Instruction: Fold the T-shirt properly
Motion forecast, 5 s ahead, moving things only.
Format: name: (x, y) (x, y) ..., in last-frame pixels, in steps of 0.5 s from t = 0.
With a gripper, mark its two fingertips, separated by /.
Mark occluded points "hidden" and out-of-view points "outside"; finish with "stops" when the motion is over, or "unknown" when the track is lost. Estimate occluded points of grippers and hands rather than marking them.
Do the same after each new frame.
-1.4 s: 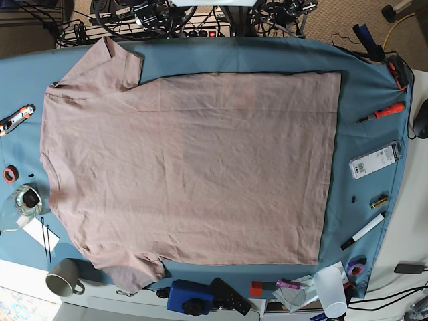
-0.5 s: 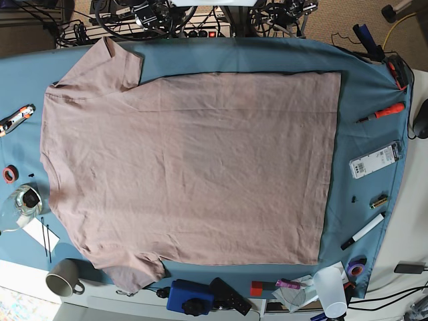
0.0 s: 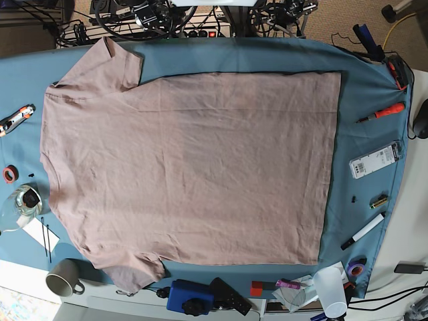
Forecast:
robot's left gripper: (275, 30)/(275, 30) (275, 31)/(274, 31) (307, 2)/(307, 2) outside outside outside outside (387, 4)/(386, 4) (406, 62)/(396, 63) (380, 90)/(369, 89) (369, 88)/(359, 88)
robot's right gripper: (184, 12)/(183, 12) (182, 11)/(182, 11) (156, 9)/(156, 9) (132, 6)/(132, 6) outside (93, 29)/(93, 29) (72, 48)/(71, 49) (71, 61)/(53, 68) (75, 75)/(59, 79) (80, 72)/(64, 77) (95, 63)/(80, 65)

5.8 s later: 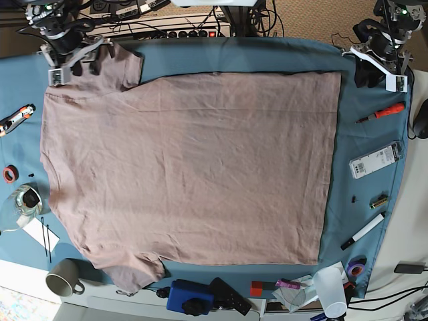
dusty pink T-shirt: (185, 167) (185, 167) (185, 167) (185, 167) (185, 167) (185, 167) (184, 166) (181, 161) (182, 145) (187, 143) (188, 157)
robot's left gripper: (369, 88)/(359, 88) (369, 88)/(359, 88) (369, 88)/(359, 88) (373, 91)/(361, 90) (353, 94)/(342, 94) (340, 86)/(331, 87) (334, 96)/(332, 97) (333, 89)/(332, 89) (347, 70)/(347, 70) (353, 66)/(352, 66) (360, 83)/(359, 83)
robot's right gripper: (102, 66)/(86, 67) (80, 65)/(67, 65) (96, 67)/(86, 66) (117, 68)/(107, 67) (121, 68)/(111, 68) (121, 68)/(111, 68) (120, 70)/(116, 70) (93, 63)/(92, 63) (87, 44)/(86, 44) (83, 56)/(81, 56) (81, 74)/(80, 74)

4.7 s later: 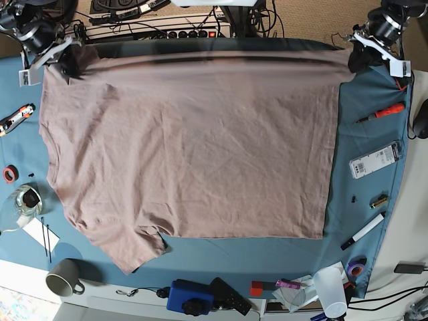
dusty pink T-shirt: (188, 148) (187, 162) (187, 172) (186, 176) (184, 180) (183, 182) stops
robot's left gripper: (357, 72)/(356, 72) (359, 94)/(358, 94) (354, 132)/(353, 132) (346, 157)/(345, 156) (345, 169)/(344, 169) (340, 180)/(339, 180) (334, 186)/(333, 186) (336, 188)/(329, 187) (337, 189)/(322, 187) (342, 156)/(326, 156) (328, 153)/(313, 154)
robot's right gripper: (78, 65)/(77, 65) (84, 88)/(83, 88) (84, 114)/(82, 114) (86, 132)/(85, 132) (106, 155)/(105, 155) (102, 173)/(101, 173) (97, 174)/(96, 174) (96, 175)/(93, 175) (90, 186)/(84, 186) (50, 174)/(45, 172) (36, 153)/(30, 150)

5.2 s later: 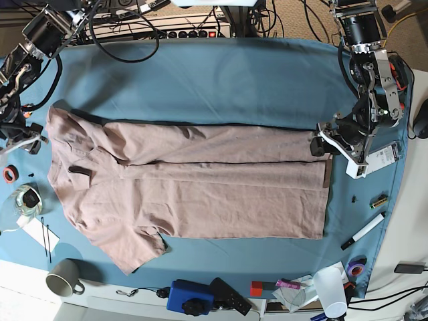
dusty pink T-shirt: (181, 183) (181, 183) (181, 183) (181, 183) (185, 181) (191, 165) (195, 143) (199, 132) stops
robot's left gripper: (328, 153)/(312, 153) (328, 152)/(312, 153) (328, 152)/(312, 153) (322, 151)/(319, 151) (325, 145)/(324, 145) (345, 133)/(344, 133) (356, 103)/(355, 103) (356, 86)/(355, 86) (364, 89)/(350, 86) (374, 128)/(357, 123) (376, 137)/(363, 134)
robot's right gripper: (41, 147)/(29, 142) (48, 131)/(36, 126) (69, 127)/(59, 122) (70, 125)/(68, 124) (63, 125)/(62, 124) (57, 117)/(55, 117) (51, 93)/(49, 93) (54, 81)/(53, 81) (58, 84)/(52, 83) (37, 132)/(31, 132) (69, 189)/(62, 188)

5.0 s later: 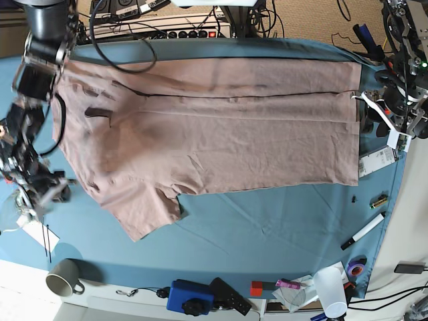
robot's left gripper: (376, 137)/(363, 134) (376, 137)/(362, 134) (376, 137)/(362, 134) (374, 137)/(360, 133) (364, 134)/(350, 132) stops
robot's right gripper: (69, 189)/(62, 188) (94, 209)/(87, 210) (105, 193)/(105, 193) (86, 195)/(86, 195) (75, 180)/(74, 180) (85, 201)/(74, 202) (111, 196)/(105, 197) (104, 182)/(104, 182) (123, 164)/(122, 164) (107, 168)/(106, 168) (93, 202)/(89, 202)

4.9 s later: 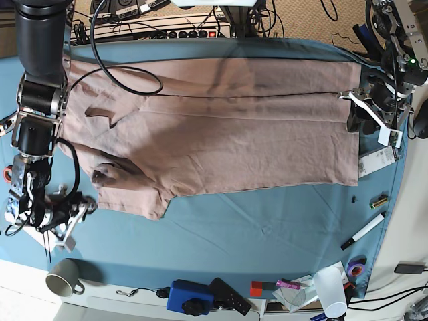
robot's left gripper: (363, 135)/(349, 133) (363, 135)/(349, 133) (361, 134)/(347, 132) (360, 134)/(347, 132) (371, 156)/(355, 154) (354, 189)/(339, 186) (359, 190)/(344, 186) (358, 185)/(345, 182) (351, 184)/(350, 184) (348, 183)/(347, 182) (348, 168)/(347, 168)
robot's right gripper: (95, 196)/(91, 196) (88, 213)/(77, 214) (91, 196)/(80, 196) (117, 189)/(107, 189) (132, 190)/(122, 190) (132, 188)/(122, 188) (132, 188)/(122, 188) (131, 188)/(122, 188) (126, 189)/(125, 189) (121, 187)/(120, 187) (100, 177)/(99, 177)

